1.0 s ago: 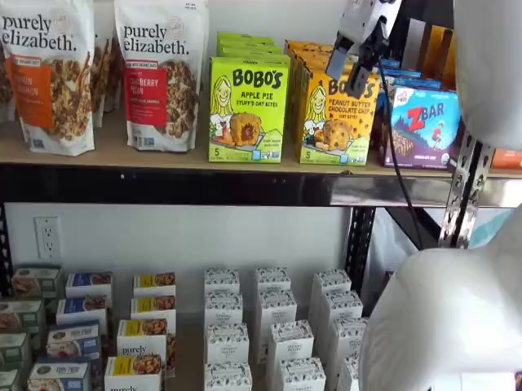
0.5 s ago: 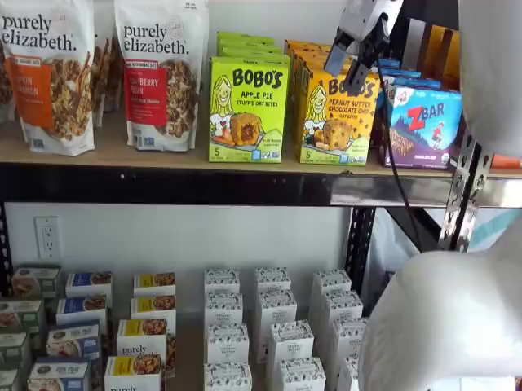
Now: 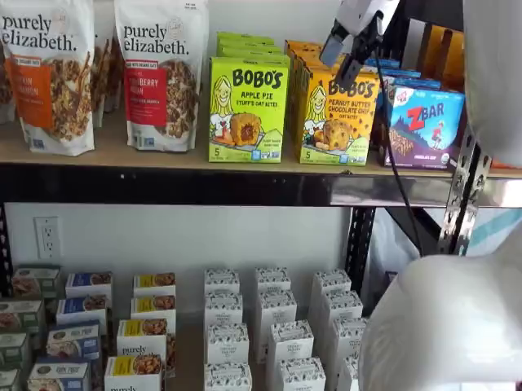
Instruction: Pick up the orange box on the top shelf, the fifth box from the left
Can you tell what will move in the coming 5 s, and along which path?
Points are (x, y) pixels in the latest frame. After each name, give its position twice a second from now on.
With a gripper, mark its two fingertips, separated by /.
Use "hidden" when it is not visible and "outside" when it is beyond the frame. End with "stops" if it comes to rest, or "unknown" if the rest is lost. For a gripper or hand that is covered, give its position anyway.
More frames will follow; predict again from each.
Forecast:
robot gripper: (325, 63)/(342, 86) (325, 51)/(338, 77) (326, 49)/(337, 77) (327, 50)/(337, 79) (329, 61)/(341, 89) (331, 70)/(343, 97) (332, 73)/(343, 102) stops

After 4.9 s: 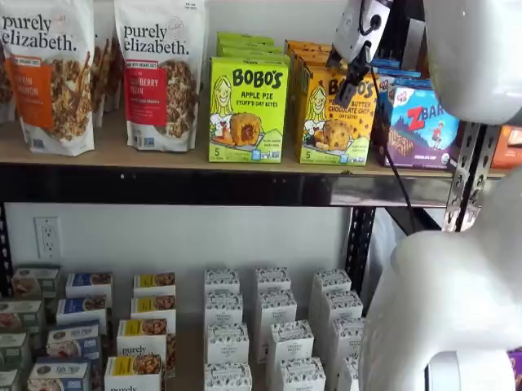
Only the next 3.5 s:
orange Bobo's oat bites box: (337, 116) (337, 116) (337, 116) (337, 116) (338, 115) (344, 114) (354, 117) (364, 123)
robot gripper: (330, 74)/(341, 105) (332, 77)/(338, 105) (332, 79)/(337, 104) (333, 81)/(335, 104) (333, 81)/(335, 104) (339, 80)/(342, 101) (351, 80)/(354, 102) (363, 84)/(368, 108)

